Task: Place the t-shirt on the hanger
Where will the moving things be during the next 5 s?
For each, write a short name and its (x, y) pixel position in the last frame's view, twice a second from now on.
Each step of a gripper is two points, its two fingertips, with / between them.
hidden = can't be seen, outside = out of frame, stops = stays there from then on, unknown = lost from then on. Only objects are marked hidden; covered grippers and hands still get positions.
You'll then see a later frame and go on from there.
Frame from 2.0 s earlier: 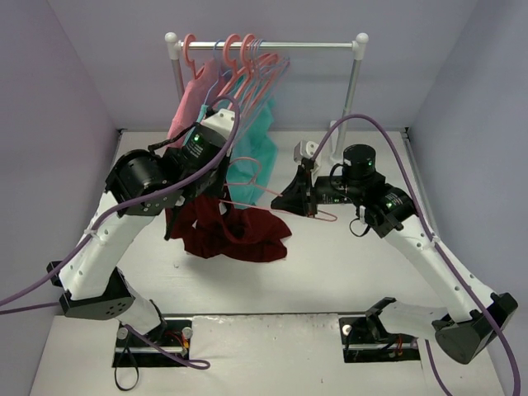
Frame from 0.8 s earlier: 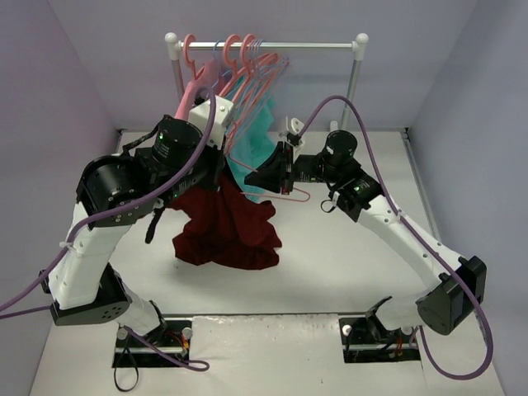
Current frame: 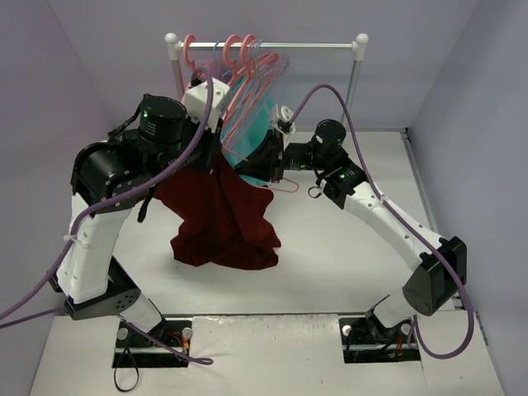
dark red t-shirt: (212, 211) (210, 211) (208, 213) (207, 216) (206, 222) (206, 230) (205, 239) (206, 240) (206, 240) (210, 239) (216, 233)
thin pink wire hanger: (219, 161) (217, 161) (217, 166) (219, 173) (220, 179) (214, 188) (207, 198) (206, 199) (206, 198) (207, 201) (210, 202)
robot's left gripper: (219, 144)/(220, 144) (187, 143)/(209, 160) (168, 157)/(185, 177) (200, 159)/(210, 177) (209, 179)/(209, 179) (194, 188)/(194, 188) (198, 206)/(198, 206) (197, 208)/(197, 208) (196, 208)/(196, 208) (196, 209)/(196, 209) (201, 216)/(201, 216)
robot's right gripper: (234, 170)/(234, 170) (234, 173)/(234, 173) (236, 176)/(236, 176) (237, 181)/(237, 181) (244, 180)/(244, 178) (273, 174)/(280, 168) (252, 200)/(263, 200) (241, 220)/(253, 222) (238, 225)/(245, 225) (255, 222)/(255, 222) (284, 189)/(284, 189)

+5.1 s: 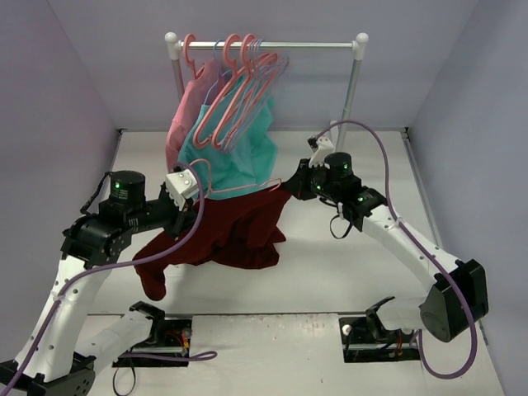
dark red t-shirt: (218, 232) (228, 214) (233, 216) (238, 218) (243, 220) (247, 214) (249, 212) (251, 213) (252, 215) (283, 198) (322, 176)
thin pink wire hanger: (211, 202) (226, 174) (232, 179) (238, 185) (245, 189) (247, 181) (249, 177) (251, 178) (252, 176) (285, 144) (327, 105)
robot's left gripper: (202, 216)/(202, 216) (215, 188)/(215, 188) (232, 137)/(232, 137) (230, 197)/(230, 197) (239, 195)/(239, 195) (241, 180)/(241, 180) (243, 184)/(243, 184) (243, 186)/(243, 186) (240, 188)/(240, 188) (211, 169)/(223, 186) (144, 120)/(171, 133)
robot's right gripper: (286, 185)/(286, 185) (289, 147)/(289, 147) (256, 97)/(256, 97) (242, 171)/(242, 171) (252, 169)/(252, 169) (263, 153)/(268, 146) (297, 156)/(305, 139) (279, 183)/(283, 162) (280, 185)/(280, 185) (305, 171)/(305, 170) (354, 131)/(354, 131)

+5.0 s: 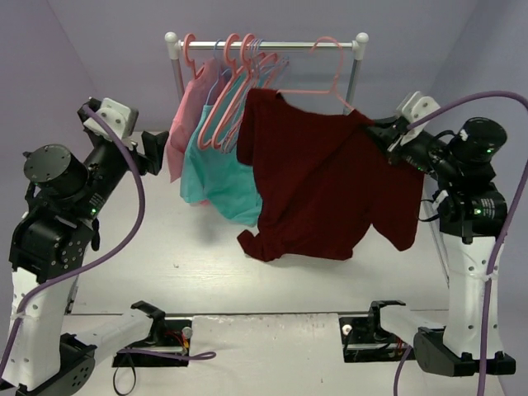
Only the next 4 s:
dark red t-shirt: (325, 175) (350, 123) (356, 100) (348, 163) (332, 160) (332, 133) (321, 141) stops
thin pink wire hanger: (330, 102) (368, 38) (375, 15) (357, 98) (341, 94) (346, 69) (326, 90) stops
robot's left gripper: (140, 117)/(168, 130) (143, 114)/(170, 126) (150, 115)/(176, 127) (168, 138)/(191, 147) (159, 157)/(183, 161) (156, 166)/(179, 169) (154, 173)/(177, 175) (136, 171)/(162, 172) (101, 182)/(132, 180)
robot's right gripper: (363, 122)/(363, 122) (402, 57)/(402, 57) (412, 39)/(412, 39) (378, 129)/(378, 129) (356, 116)/(357, 116) (357, 90)/(357, 90) (334, 118)/(337, 117) (363, 113)/(398, 111) (404, 153)/(447, 156)

